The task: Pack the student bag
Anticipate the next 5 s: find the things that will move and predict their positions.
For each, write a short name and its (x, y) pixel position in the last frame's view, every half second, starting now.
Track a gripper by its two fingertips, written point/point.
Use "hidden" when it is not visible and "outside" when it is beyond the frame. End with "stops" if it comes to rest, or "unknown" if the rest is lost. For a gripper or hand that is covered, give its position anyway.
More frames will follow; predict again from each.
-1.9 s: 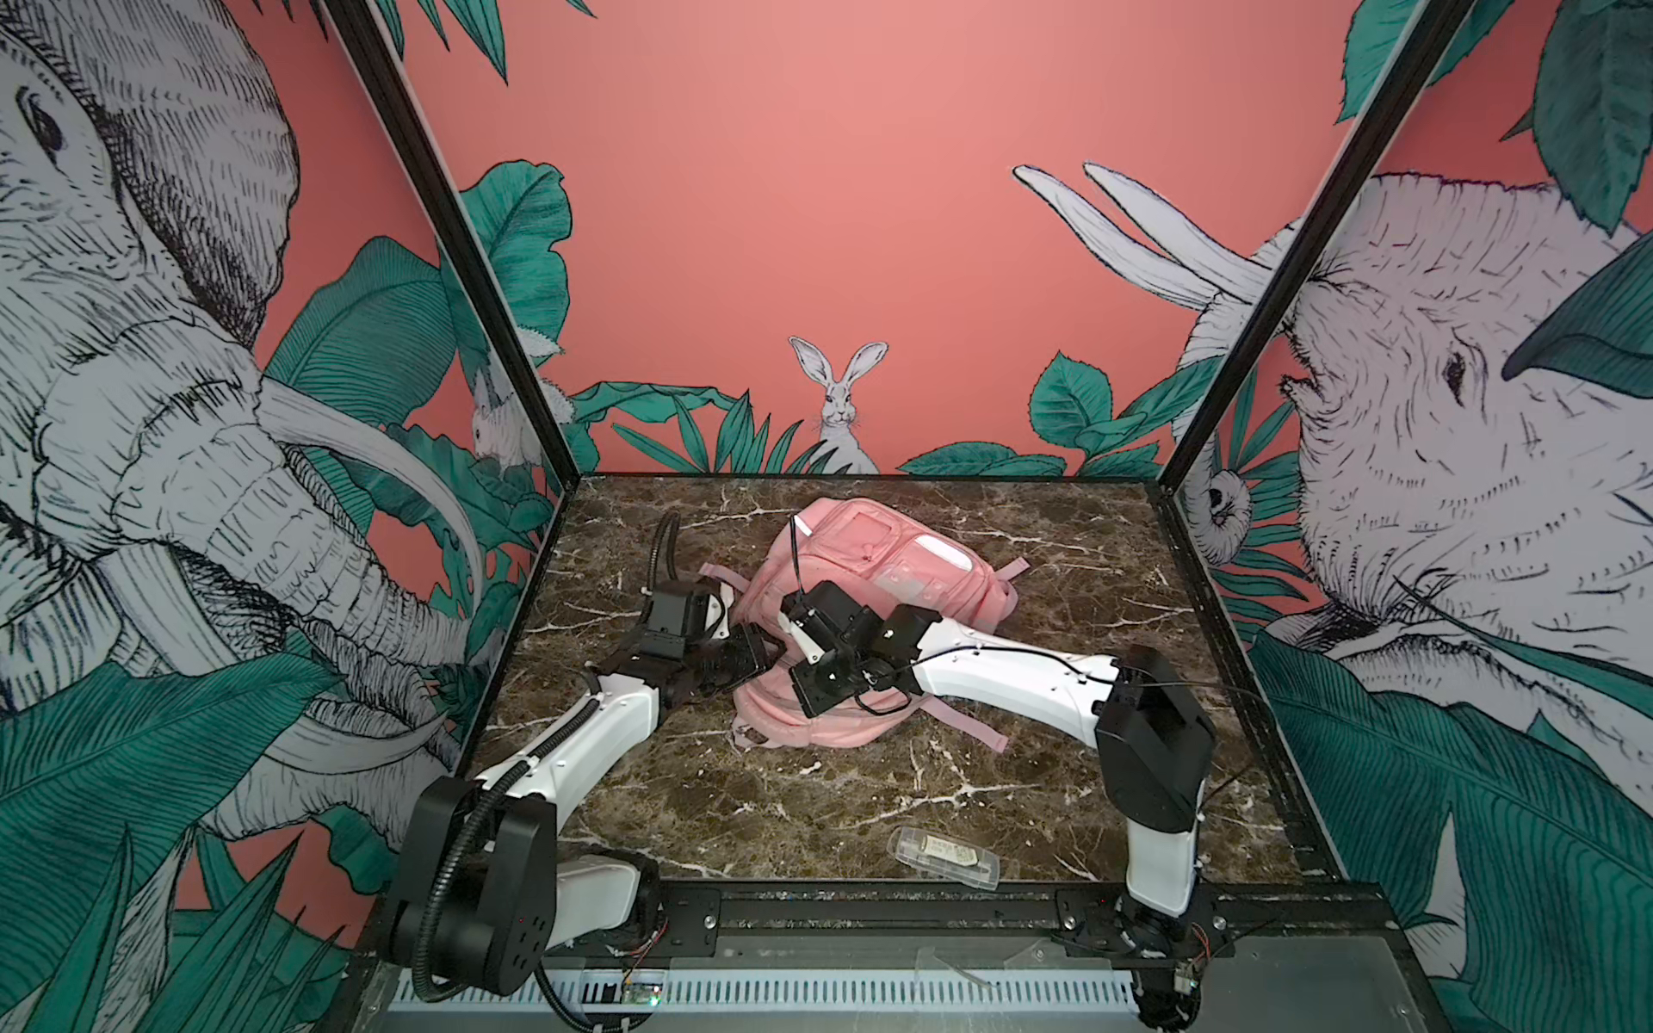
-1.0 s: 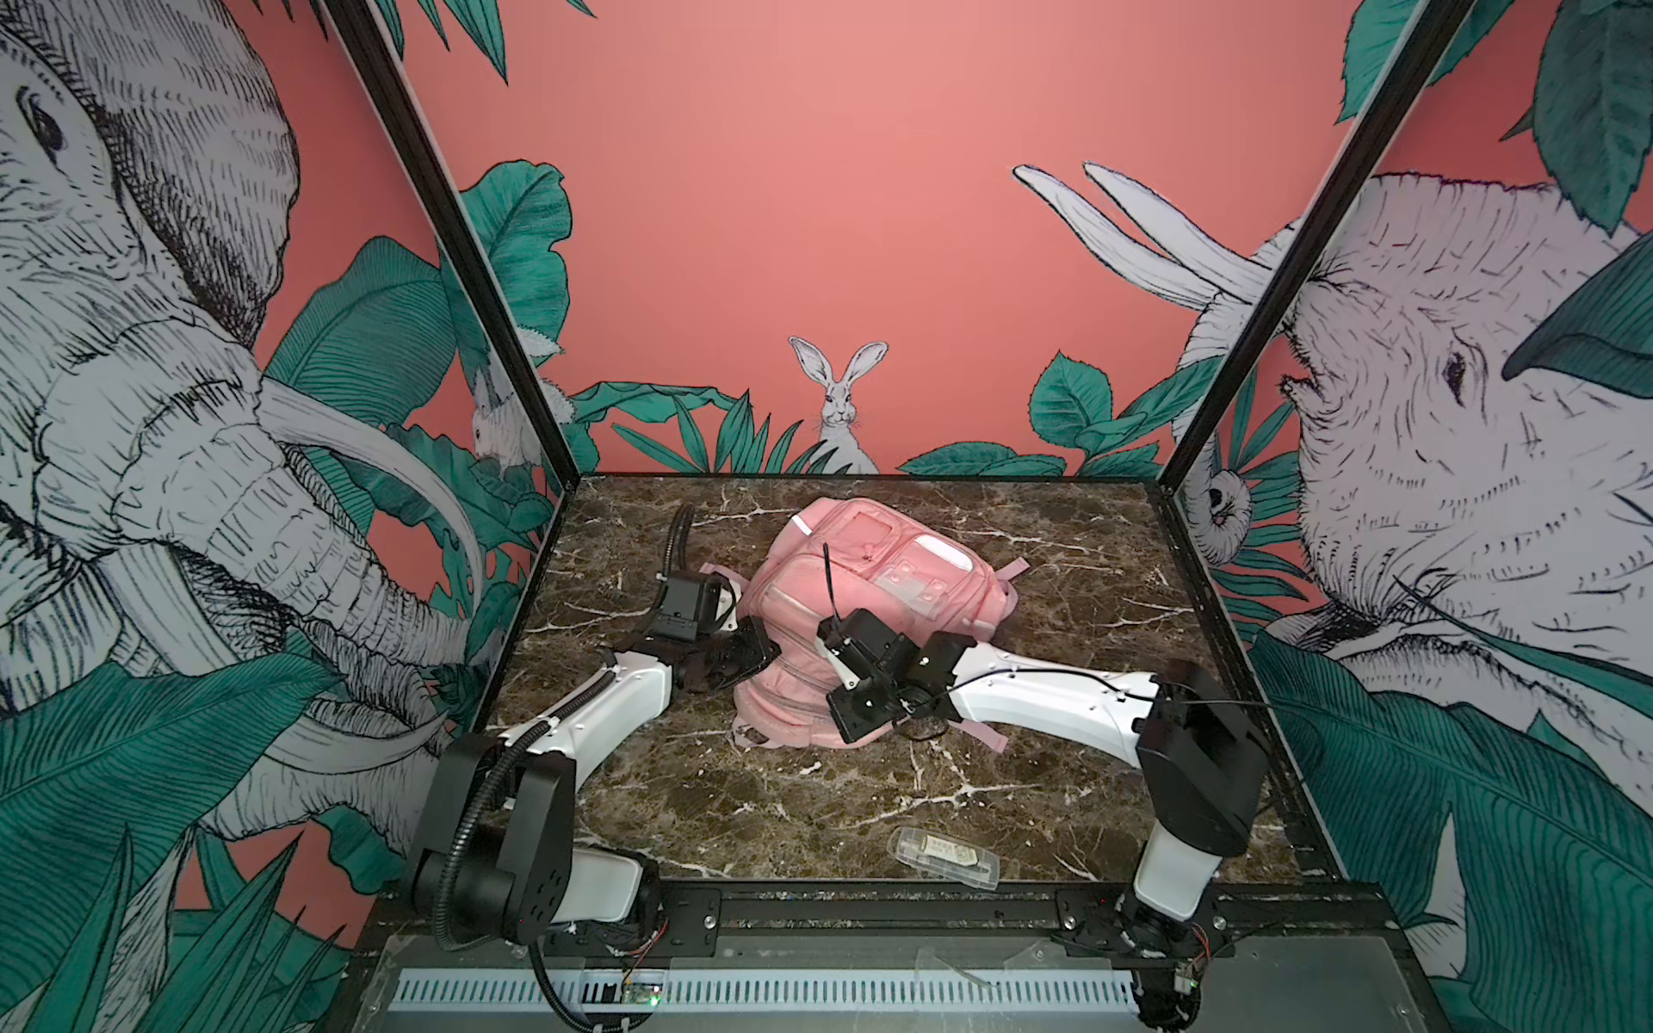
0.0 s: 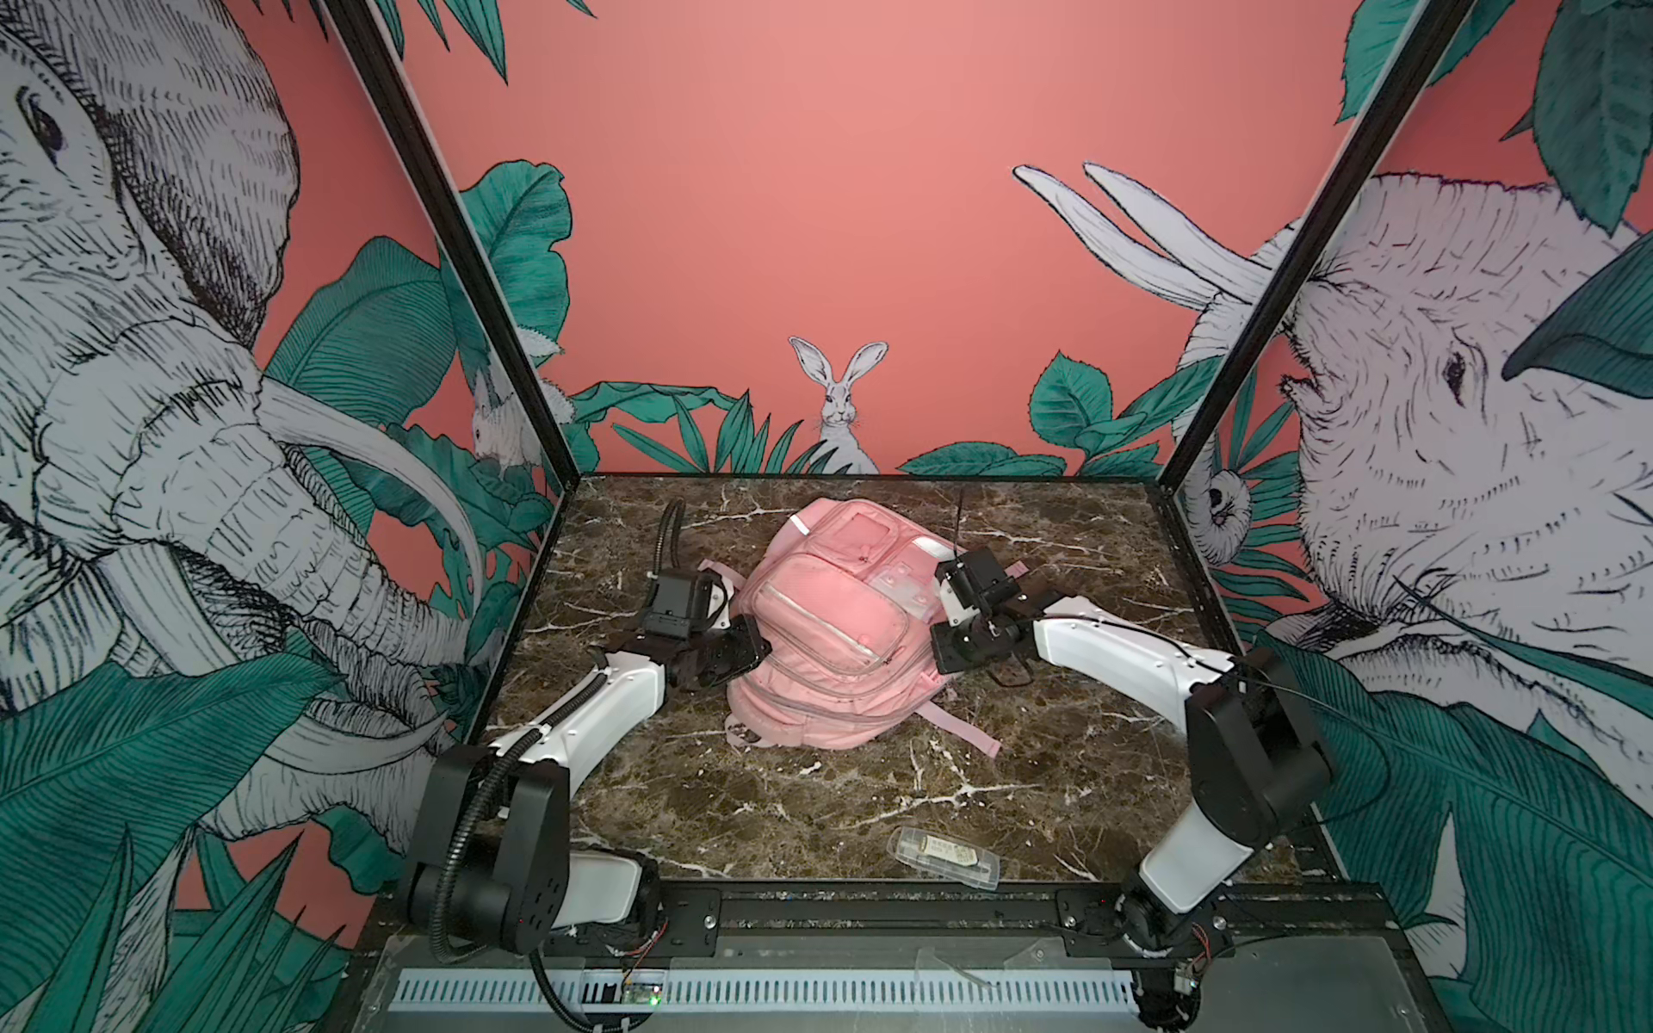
right gripper: (935, 646)/(940, 661) (939, 633)/(944, 648) (932, 629)/(941, 654) (904, 629)/(922, 658) (880, 644)/(904, 671) (866, 671)/(891, 695) (864, 681)/(886, 703) (869, 680)/(886, 699) (865, 678)/(877, 696) (844, 676)/(853, 692) (823, 673)/(830, 689)

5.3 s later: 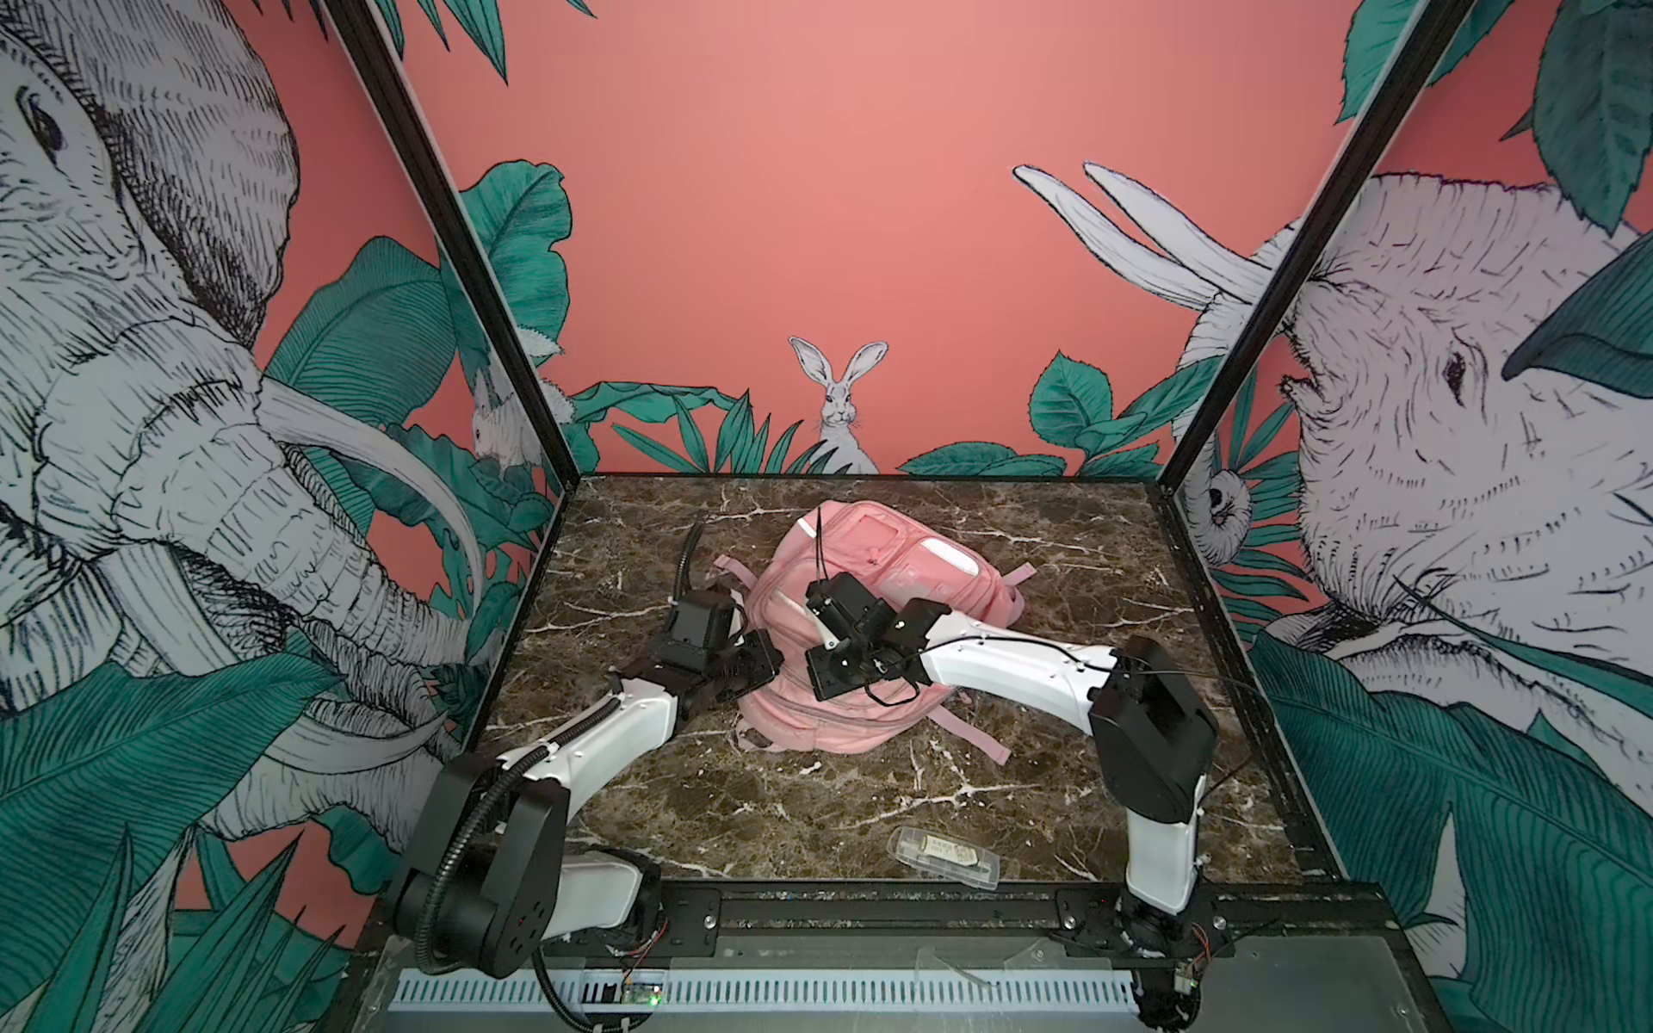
pink backpack: (870, 625) (882, 628) (894, 630) (907, 633) (907, 634) (882, 637) (870, 633) (882, 634) (881, 638) (865, 619) (876, 607)
left gripper: (780, 653)/(777, 664) (803, 634)/(801, 645) (827, 615)/(824, 626) (850, 597)/(847, 607) (836, 592)/(833, 603) (808, 599)/(806, 611) (806, 613)/(803, 626) (820, 620)/(817, 633) (816, 625)/(814, 638) (830, 643)/(826, 656) (860, 644)/(855, 656)
right gripper: (811, 671)/(816, 687) (845, 677)/(850, 692) (878, 682)/(883, 697) (912, 687)/(917, 702) (863, 687)/(868, 705) (830, 678)/(835, 695) (845, 682)/(850, 697) (845, 688)/(850, 704) (831, 681)/(836, 696) (873, 671)/(878, 688) (884, 673)/(889, 691)

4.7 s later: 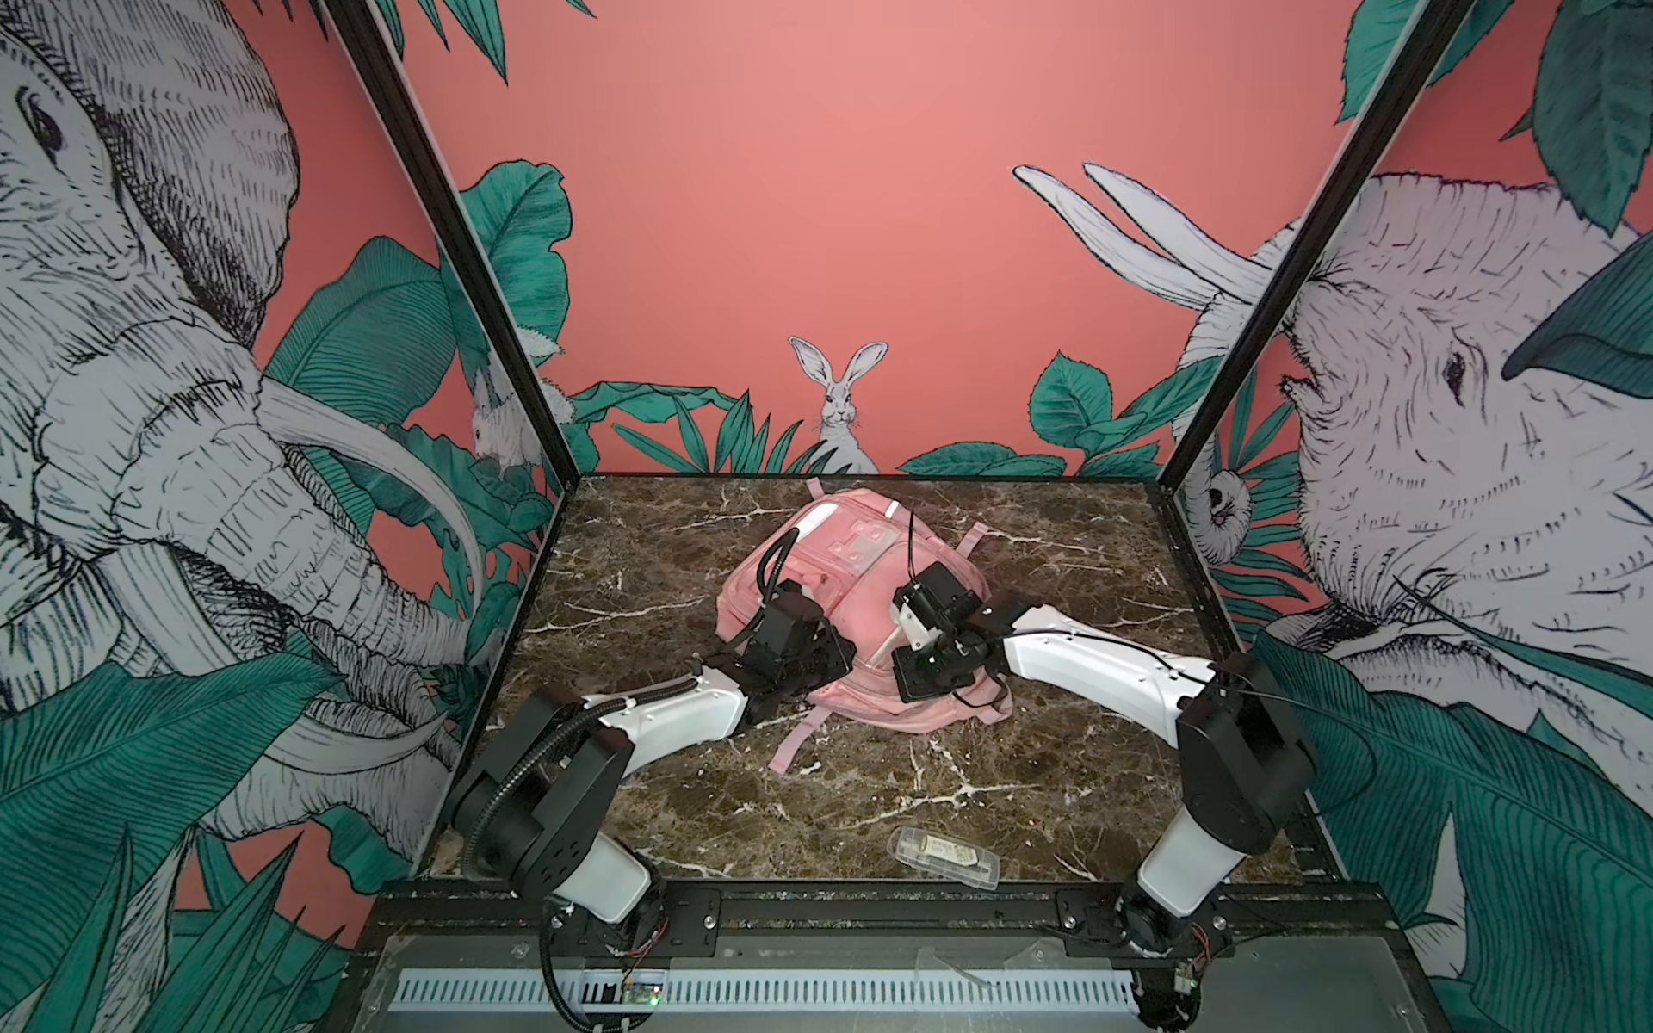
left gripper: (852, 648)/(847, 661) (865, 640)/(860, 653) (855, 638)/(850, 651) (836, 642)/(831, 658) (818, 645)/(813, 666) (812, 657)/(807, 683) (929, 759)/(901, 790) (960, 838)/(918, 857) (950, 844)/(929, 872) stops
right gripper: (896, 671)/(901, 690) (876, 674)/(881, 692) (855, 669)/(860, 684) (847, 661)/(855, 680) (838, 654)/(851, 675) (852, 662)/(870, 690) (964, 668)/(970, 706) (1005, 666)/(1008, 705) (1020, 664)/(1021, 703) stops

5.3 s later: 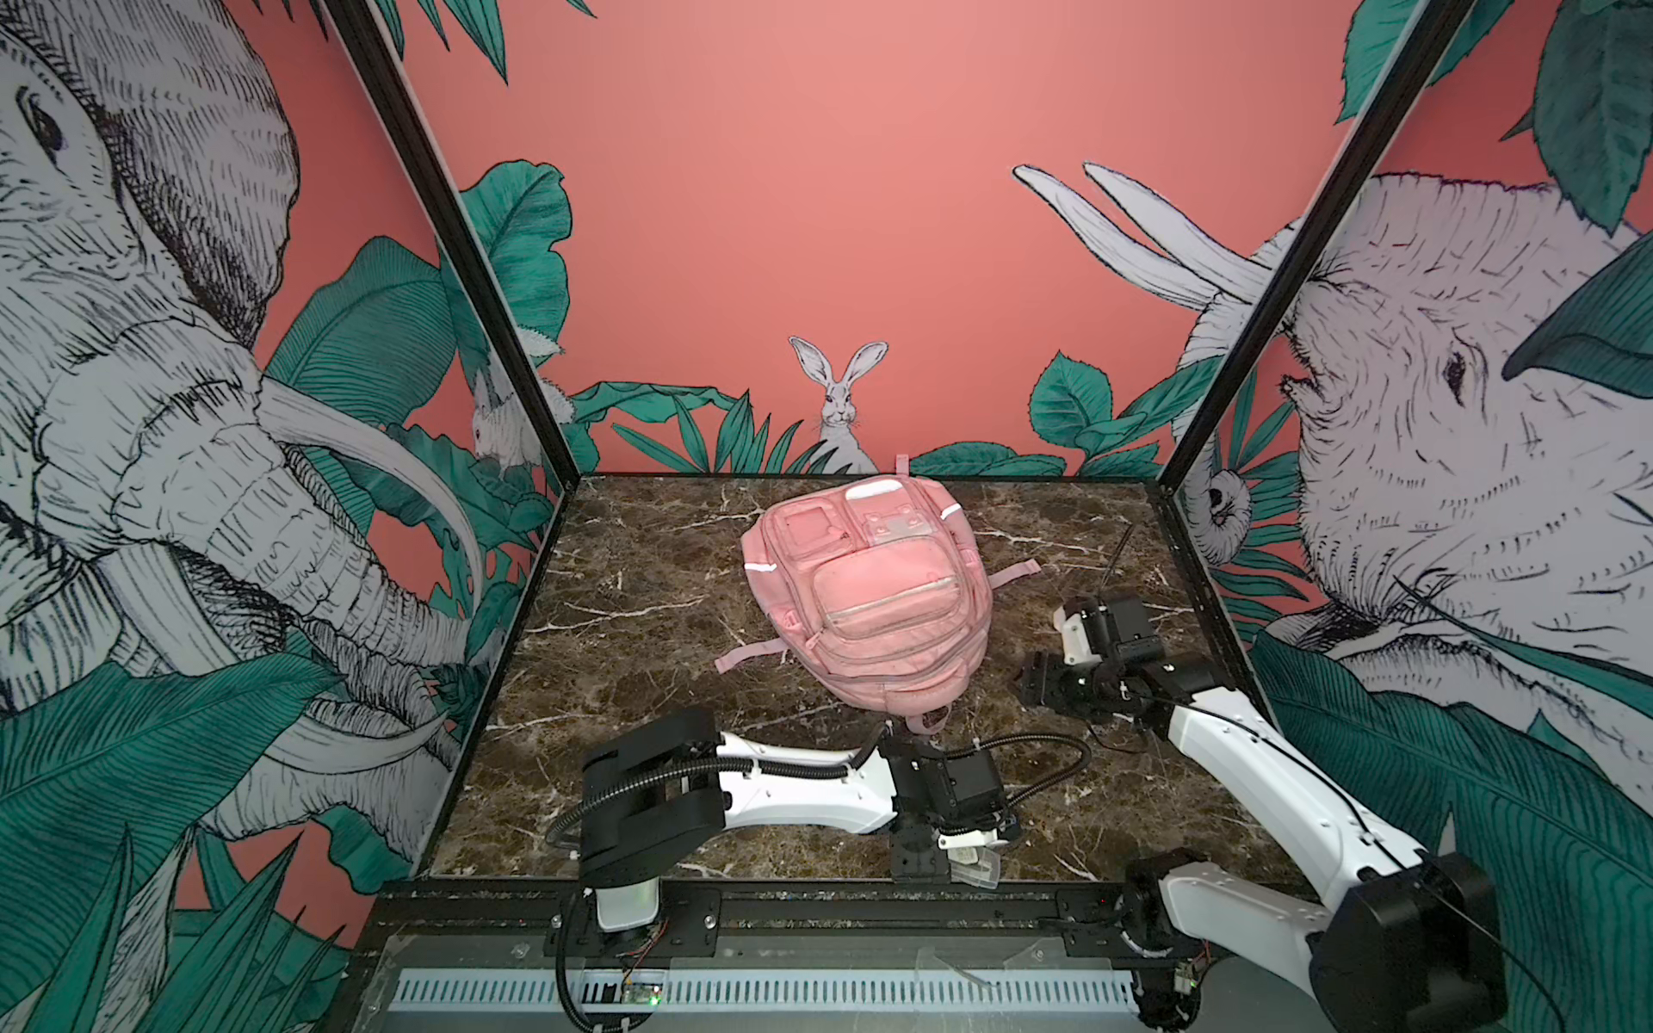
clear plastic pencil case: (945, 857) (947, 829) (945, 807) (942, 787) (940, 779) (943, 787) (943, 782) (946, 782) (948, 777) (951, 771) (958, 755)
left gripper: (940, 842)/(927, 873) (934, 819)/(921, 855) (934, 805)/(918, 838) (936, 793)/(915, 823) (941, 792)/(917, 823) (945, 803)/(919, 833) (940, 801)/(917, 829) (940, 800)/(920, 829) (942, 792)/(921, 823) (934, 769)/(913, 802) (921, 732)/(900, 766)
right gripper: (1025, 664)/(1023, 700) (1025, 664)/(1023, 700) (1018, 672)/(1017, 708) (1007, 684)/(1009, 720) (985, 711)/(992, 747) (988, 753)/(994, 789) (980, 760)/(989, 794) (952, 752)/(970, 784) (943, 753)/(961, 779) (947, 747)/(964, 770) (957, 729)/(972, 750)

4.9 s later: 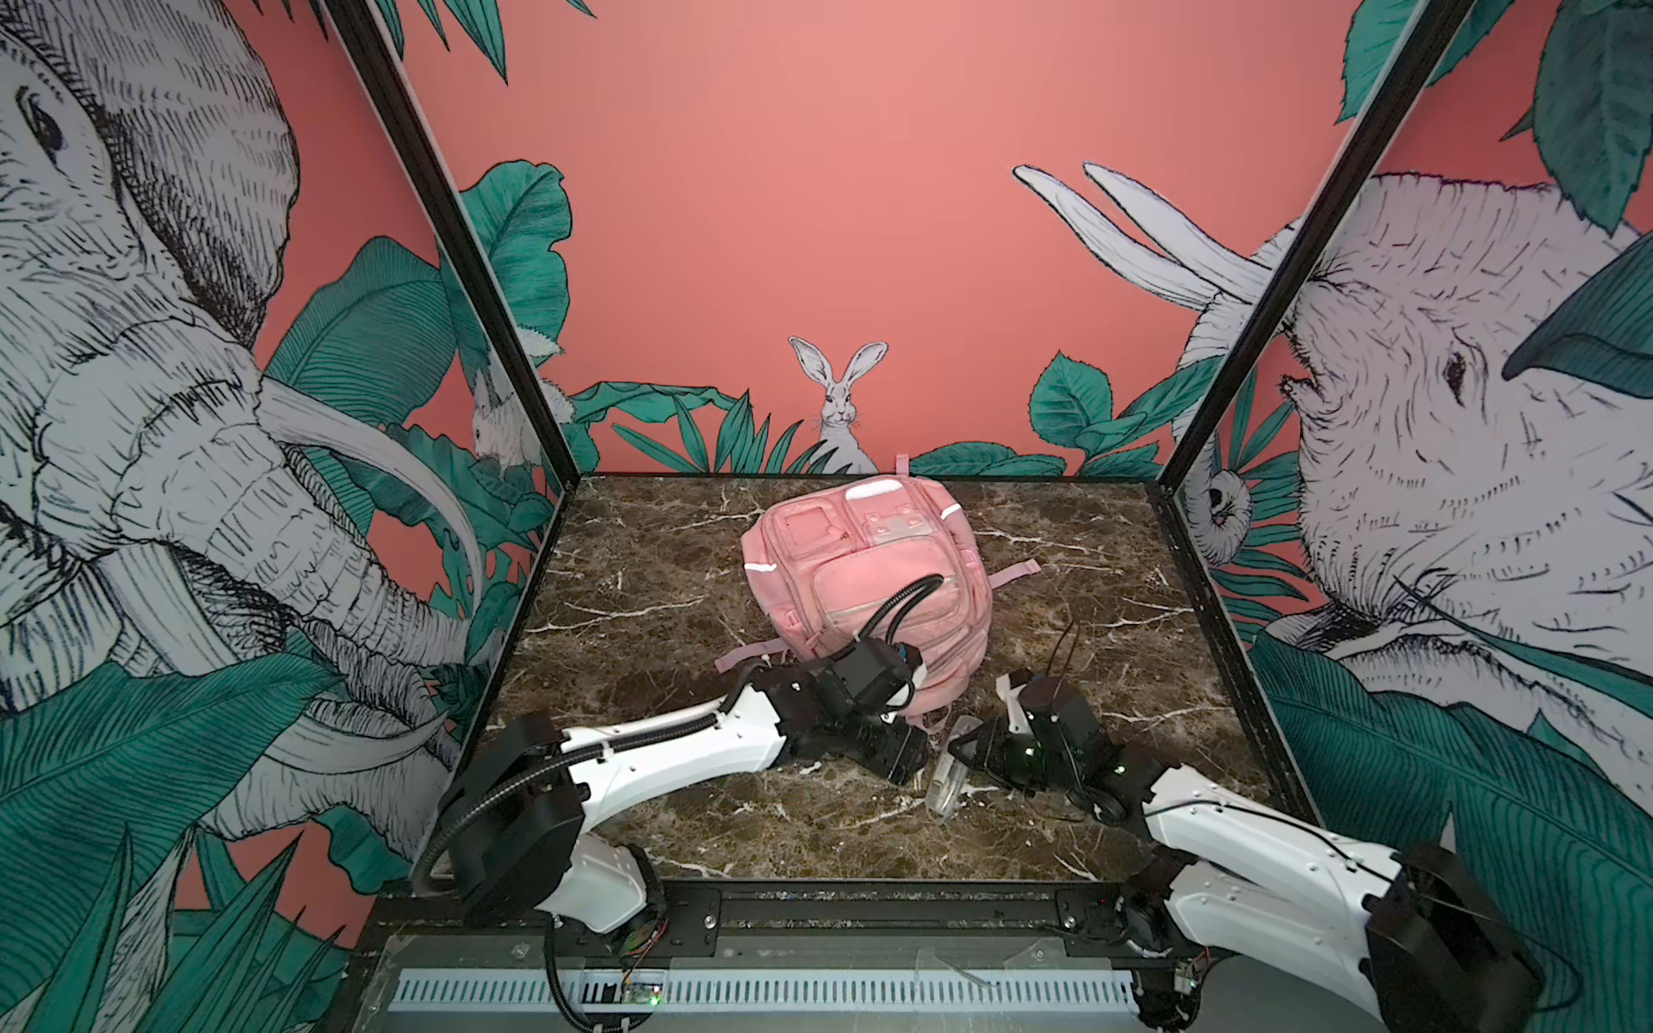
clear plastic pencil case: (953, 767) (976, 694) (976, 664) (967, 655) (942, 639) hidden hidden hidden hidden hidden hidden
left gripper: (927, 749)/(907, 782) (904, 661)/(881, 694) (913, 644)/(888, 670) (917, 633)/(896, 654) (923, 613)/(909, 630) (925, 606)/(912, 621) (925, 601)/(912, 617) (929, 604)/(916, 620) (935, 611)/(922, 628) (941, 618)/(928, 637) (947, 619)/(931, 646)
right gripper: (950, 741)/(966, 762) (979, 668)/(993, 689) (979, 638)/(992, 659) (969, 629)/(982, 650) (943, 615)/(958, 636) (933, 599)/(947, 619) (927, 582)/(940, 601) (938, 586)/(951, 606) (961, 602)/(974, 625) (979, 616)/(992, 642) (982, 623)/(995, 649)

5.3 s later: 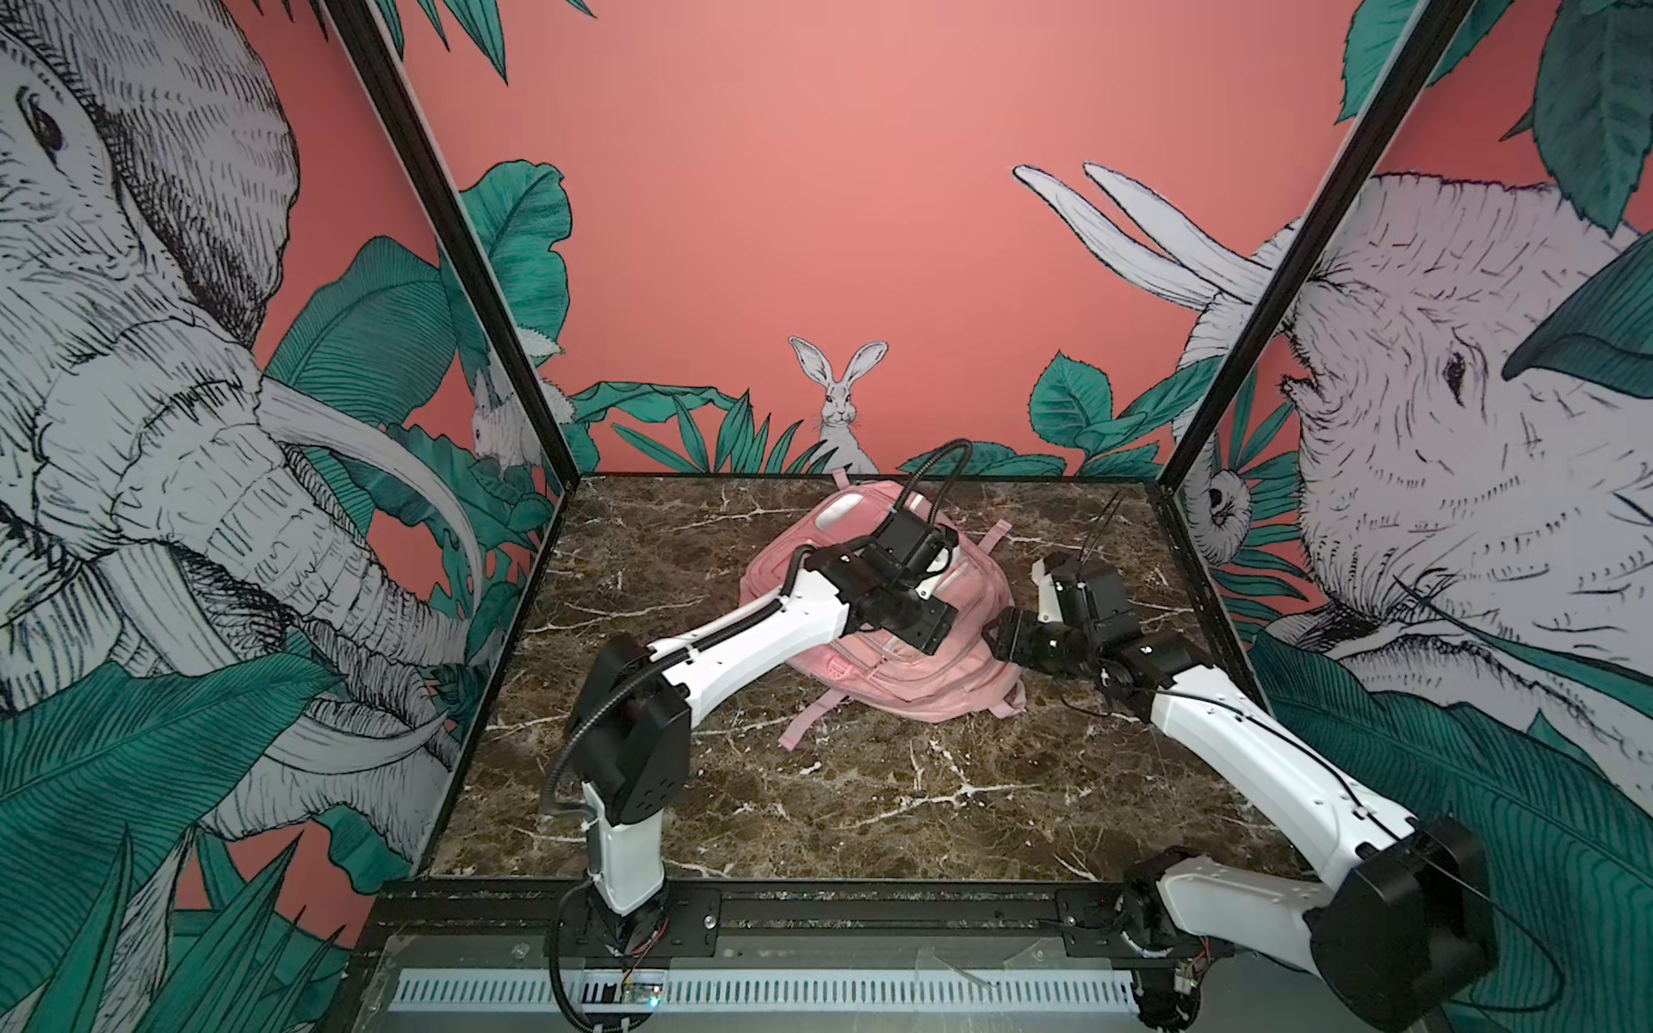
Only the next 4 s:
left gripper: (950, 620)/(932, 651) (825, 590)/(819, 625) (790, 597)/(789, 631) (777, 611)/(777, 638) (771, 622)/(771, 639) (770, 623)/(770, 636) (770, 620)/(770, 633) stops
right gripper: (984, 628)/(997, 653) (938, 636)/(947, 668) (880, 663)/(889, 694) (856, 667)/(866, 695) (856, 669)/(863, 689) (871, 673)/(876, 689) (889, 677)/(893, 692) (920, 677)/(923, 692) (953, 666)/(956, 682)

